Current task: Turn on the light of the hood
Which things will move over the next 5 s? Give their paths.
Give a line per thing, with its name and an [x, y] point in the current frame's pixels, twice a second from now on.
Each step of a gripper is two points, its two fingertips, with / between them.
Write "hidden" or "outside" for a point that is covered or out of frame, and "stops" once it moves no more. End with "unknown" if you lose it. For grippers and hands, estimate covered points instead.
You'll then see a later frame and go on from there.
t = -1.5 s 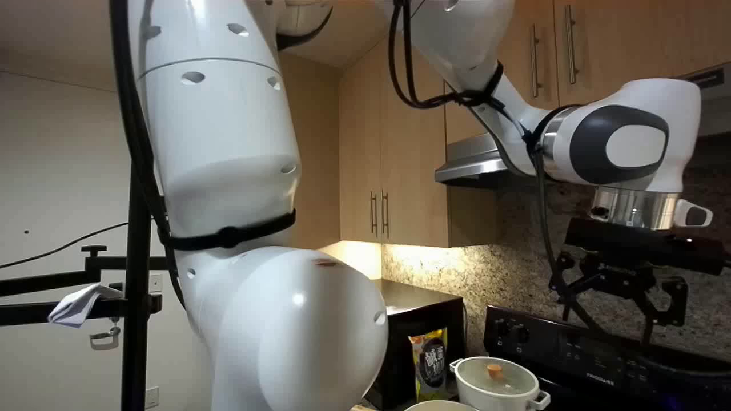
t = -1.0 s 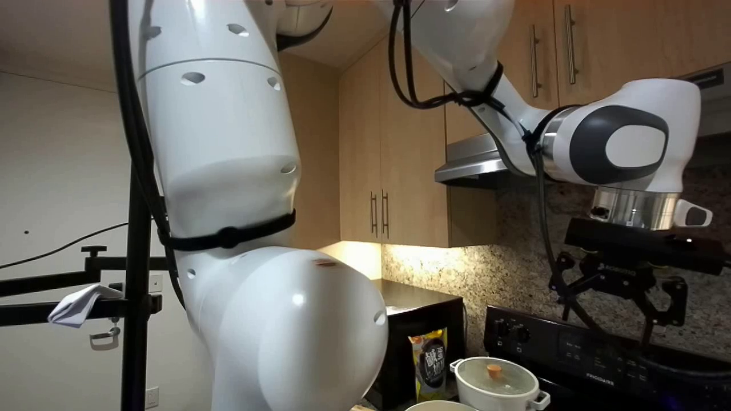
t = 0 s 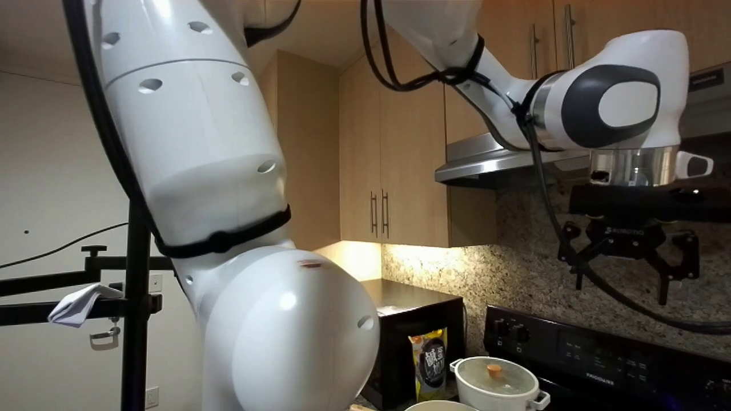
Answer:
gripper: [658, 302]/[582, 288] [656, 238]/[585, 245] [634, 170]/[577, 193] [615, 104]/[568, 135] [606, 84]/[563, 115] [618, 78]/[574, 112] [607, 79]/[566, 113] [605, 88]/[563, 118] [619, 79]/[573, 106] [637, 81]/[588, 104] [651, 90]/[601, 111]

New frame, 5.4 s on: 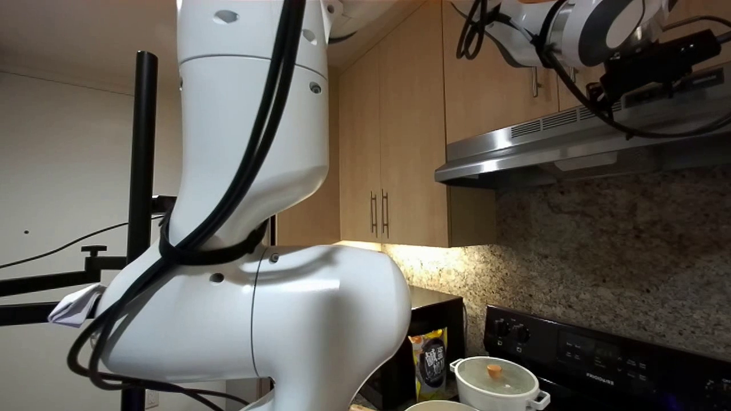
gripper: [665, 97]/[612, 117] [657, 89]/[605, 109] [663, 90]/[611, 110] [665, 97]/[614, 117] [672, 98]/[621, 119] [673, 99]/[621, 119] [670, 96]/[619, 118] [670, 96]/[620, 119] [668, 95]/[619, 118] [646, 40]/[602, 71] [645, 26]/[602, 61]

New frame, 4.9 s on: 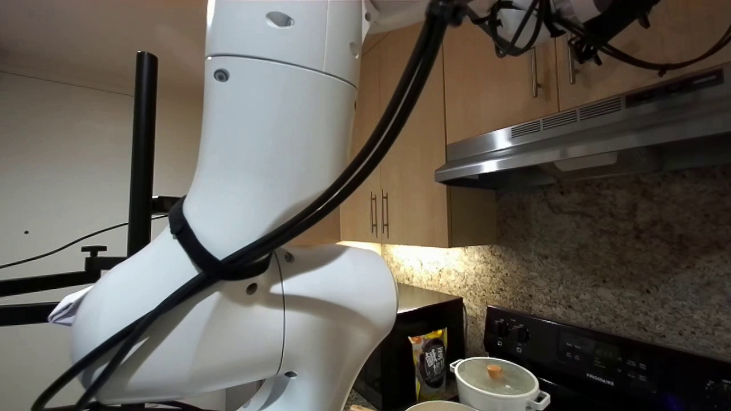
gripper: [644, 26]/[600, 60] [656, 45]/[609, 77] [655, 76]/[607, 102] [658, 87]/[607, 110] [659, 91]/[607, 112] [671, 92]/[617, 114] [664, 90]/[613, 113] [666, 91]/[615, 114] [672, 90]/[622, 115] stops

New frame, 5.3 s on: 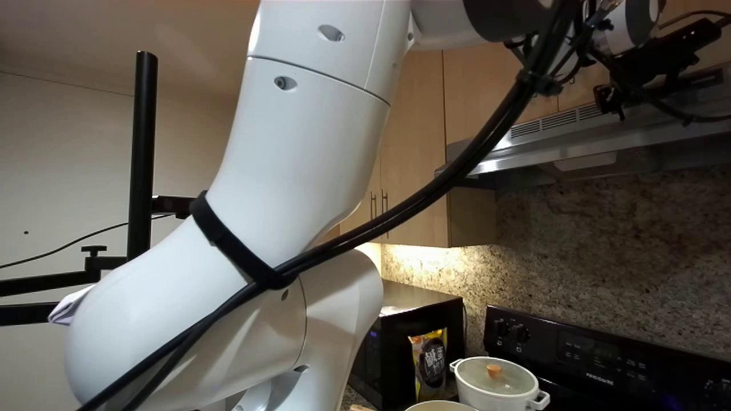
gripper: [672, 92]/[623, 117] [627, 89]/[586, 112] [635, 86]/[592, 108] [643, 75]/[599, 98] [646, 79]/[600, 102] [646, 82]/[598, 104] [659, 87]/[606, 108] [655, 92]/[602, 111] [660, 95]/[607, 114] [666, 89]/[613, 111] [669, 90]/[617, 112]

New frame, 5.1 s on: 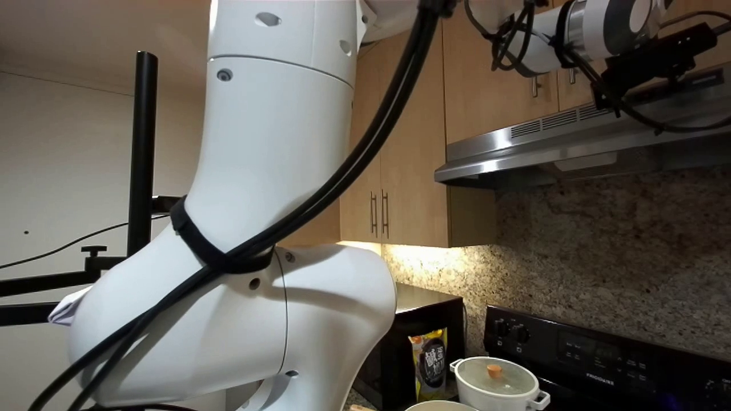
gripper: [672, 91]/[619, 114] [672, 90]/[621, 113] [676, 90]/[625, 114] [653, 89]/[607, 112] [656, 88]/[610, 110] [672, 75]/[622, 99] [674, 86]/[623, 108] [677, 91]/[625, 114] stops

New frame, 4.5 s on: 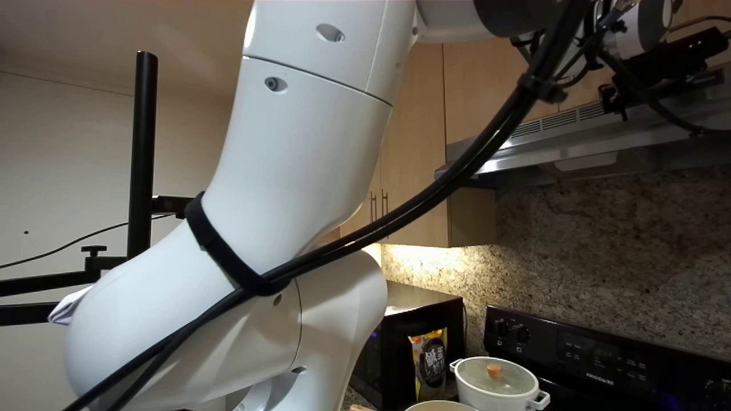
gripper: [678, 95]/[626, 117] [677, 94]/[625, 116] [674, 92]/[623, 114] [668, 94]/[619, 116] [630, 97]/[587, 117] [624, 82]/[582, 104] [615, 66]/[574, 91] [593, 59]/[554, 86] [572, 36]/[532, 69] [552, 99]/[508, 125] [571, 190]/[522, 201]

